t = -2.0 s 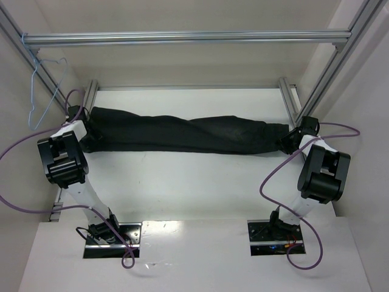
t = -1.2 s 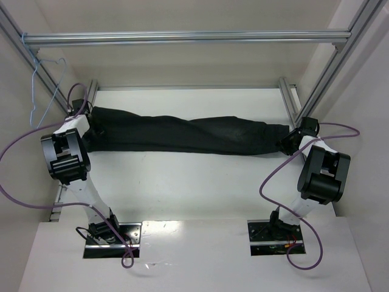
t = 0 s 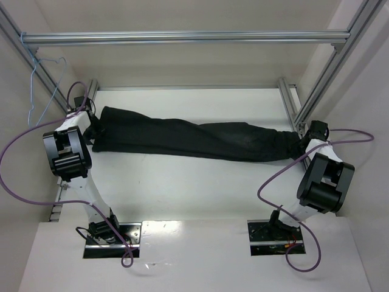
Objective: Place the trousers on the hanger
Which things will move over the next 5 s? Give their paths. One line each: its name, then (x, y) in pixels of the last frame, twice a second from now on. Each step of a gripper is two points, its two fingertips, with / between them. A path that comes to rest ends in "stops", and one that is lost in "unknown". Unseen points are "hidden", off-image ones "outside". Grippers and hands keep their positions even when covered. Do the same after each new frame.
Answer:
black trousers: (194, 138) (194, 138) (194, 138) (194, 138) (194, 140) (194, 143) (194, 144) (194, 144) (194, 145) (196, 145) (203, 143)
robot's left gripper: (92, 144)/(103, 135) (99, 135)/(109, 127) (98, 132)/(108, 124) (101, 132)/(101, 132) (95, 130)/(95, 130) (90, 145)/(90, 145) (79, 153)/(92, 150) (73, 141)/(90, 138) (100, 137)/(115, 136) (92, 135)/(105, 133) (90, 125)/(108, 123)
robot's right gripper: (289, 152)/(291, 156) (289, 152)/(291, 155) (289, 152)/(291, 155) (289, 151)/(291, 155) (289, 150)/(291, 154) (289, 150)/(292, 155) (286, 148)/(294, 162) (288, 154)/(288, 155) (289, 142)/(290, 144) (296, 141)/(298, 143) (298, 120)/(300, 121)

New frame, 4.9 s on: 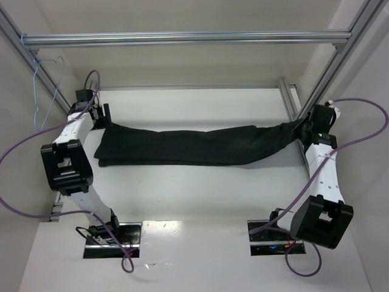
black trousers: (199, 145) (223, 132) (196, 137) (184, 138) (181, 141) (180, 142) (177, 142) (176, 142) (174, 143) stops
robot's left gripper: (91, 129)/(108, 127) (107, 142)/(124, 142) (128, 146)/(141, 146) (137, 144)/(138, 144) (138, 143)/(138, 143) (119, 140)/(134, 140) (108, 130)/(125, 130) (136, 141)/(148, 145) (132, 142)/(143, 147) (88, 84)/(113, 90) (13, 58)/(49, 57)
robot's right gripper: (297, 130)/(299, 132) (299, 85)/(302, 86) (204, 102)/(206, 102) (165, 102)/(167, 101) (150, 129)/(152, 128) (131, 146)/(141, 139) (149, 135)/(149, 135) (209, 136)/(209, 136) (220, 134)/(220, 134) (211, 121)/(223, 124) (203, 118)/(215, 118)

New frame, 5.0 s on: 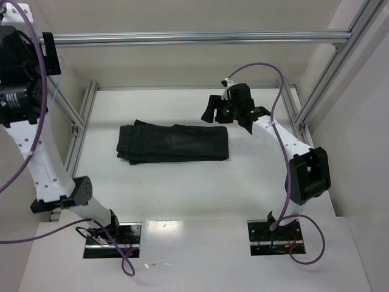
light blue wire hanger: (45, 85) (45, 85) (45, 85) (45, 84) (44, 84) (45, 81) (49, 74) (68, 71) (78, 73) (89, 90) (102, 109)
robot's left gripper: (12, 58)/(48, 57) (3, 75)/(33, 72) (25, 83)/(46, 81) (36, 76)/(38, 75) (38, 70)/(38, 70) (39, 62)/(39, 62) (44, 52)/(44, 52) (68, 51)/(68, 51) (76, 54)/(76, 54) (85, 71)/(85, 71) (100, 96)/(100, 96)
robot's right gripper: (202, 118)/(214, 118) (199, 119)/(210, 118) (199, 122)/(210, 121) (201, 124)/(211, 123) (203, 126)/(213, 126) (204, 127)/(214, 127) (206, 128)/(216, 127) (206, 127)/(216, 127) (209, 127)/(218, 126) (213, 128)/(222, 128) (199, 137)/(209, 137)

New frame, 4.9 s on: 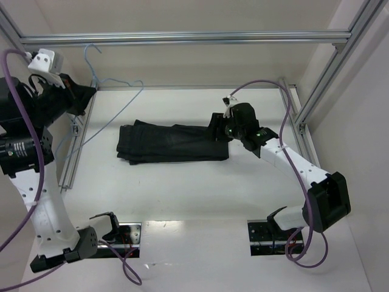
black trousers: (173, 143) (173, 143) (173, 143) (173, 143) (173, 143) (173, 143) (170, 142) (168, 141) (165, 142) (162, 143) (165, 143)
light blue wire hanger: (97, 105) (125, 132) (138, 133) (155, 129) (169, 133) (178, 140) (181, 144) (181, 145) (180, 144) (180, 141) (186, 138)
robot's left gripper: (95, 87)/(95, 87) (122, 118)/(122, 118) (132, 123)/(132, 123) (152, 119)/(152, 119) (183, 120)/(183, 120) (174, 132)/(174, 132) (170, 141)/(170, 141) (170, 139)/(170, 139) (171, 138)/(171, 138) (172, 137)/(172, 137) (176, 130)/(176, 130)
robot's right gripper: (202, 135)/(212, 135) (187, 144)/(197, 145) (182, 147)/(192, 151) (174, 135)/(186, 143) (218, 134)/(231, 146) (214, 143)/(226, 153) (218, 149)/(218, 150) (219, 133)/(219, 133) (178, 140)/(178, 140) (172, 152)/(172, 152) (170, 145)/(181, 150)

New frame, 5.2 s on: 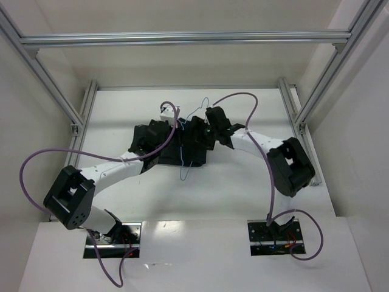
light blue wire hanger: (190, 136) (193, 143) (206, 151) (209, 152) (209, 151) (208, 150) (207, 148) (206, 148) (206, 148) (210, 150) (211, 145)
robot's left gripper: (183, 131)/(183, 131) (185, 131)/(185, 131) (205, 142)/(222, 151) (159, 113)/(178, 116) (161, 135)/(177, 138) (169, 146)/(184, 149) (179, 152)/(179, 152) (189, 130)/(189, 130) (187, 118)/(187, 118) (158, 146)/(158, 146) (153, 148)/(156, 149)
robot's right gripper: (182, 141)/(196, 147) (202, 142)/(217, 151) (233, 140)/(246, 153) (234, 154)/(245, 167) (215, 158)/(226, 169) (211, 152)/(218, 161) (212, 159)/(212, 159) (213, 159)/(213, 159) (216, 157)/(216, 157) (222, 159)/(222, 159) (222, 149)/(222, 149)

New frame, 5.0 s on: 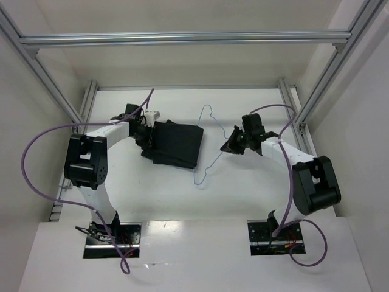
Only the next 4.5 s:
black trousers: (173, 144) (187, 141) (208, 137) (216, 125) (228, 116) (220, 110) (227, 110) (215, 100) (222, 103) (219, 104)
light blue wire hanger: (211, 145) (219, 128) (230, 112) (231, 98) (237, 86) (233, 76) (235, 76) (228, 74) stops
robot's left gripper: (153, 148)/(156, 149) (152, 146)/(166, 148) (150, 128)/(164, 131) (150, 130)/(164, 134) (148, 134)/(163, 138) (148, 133)/(162, 138) (147, 134)/(162, 138) (147, 135)/(162, 139) (146, 135)/(161, 139) (140, 133)/(156, 138)
robot's right gripper: (222, 149)/(222, 149) (225, 137)/(225, 137) (228, 107)/(228, 107) (233, 92)/(233, 92) (237, 76)/(237, 76) (236, 66)/(236, 66) (234, 66)/(234, 66) (228, 67)/(229, 67) (223, 70)/(244, 75) (281, 99)/(302, 111)

